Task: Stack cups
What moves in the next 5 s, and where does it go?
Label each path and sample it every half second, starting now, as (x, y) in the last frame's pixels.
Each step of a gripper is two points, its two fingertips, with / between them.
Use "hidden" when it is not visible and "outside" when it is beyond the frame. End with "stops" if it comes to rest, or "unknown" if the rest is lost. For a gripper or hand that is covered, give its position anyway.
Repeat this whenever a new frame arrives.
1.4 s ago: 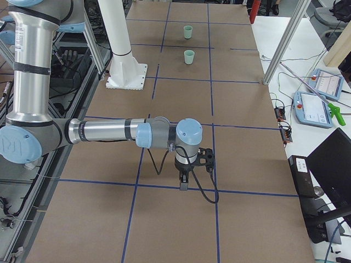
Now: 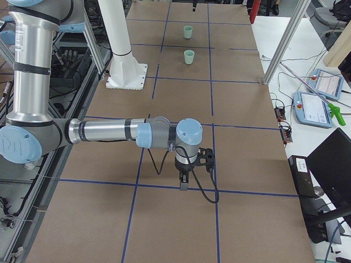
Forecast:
pale green cup: (188, 32) (188, 32) (188, 32) (188, 32) (190, 31) (197, 31) (196, 38) (192, 46) (190, 48) (190, 50) (189, 52)
right gripper: (194, 11)/(194, 10) (193, 22)/(193, 20) (191, 26)/(191, 24) (189, 29)/(189, 28) (190, 28)/(190, 27) (197, 27)/(197, 26) (196, 35)/(196, 33) (192, 42)/(192, 41) (189, 44)/(189, 43) (191, 37)/(191, 36) (193, 31)/(193, 29)

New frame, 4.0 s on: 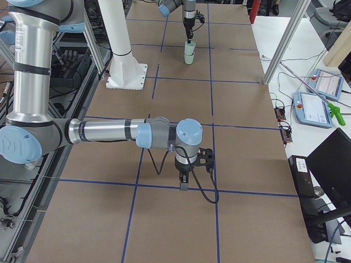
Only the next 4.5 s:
right gripper: (189, 44)/(189, 43) (191, 38)/(191, 37) (192, 31)/(192, 30) (194, 25)/(194, 23) outside outside outside outside outside outside

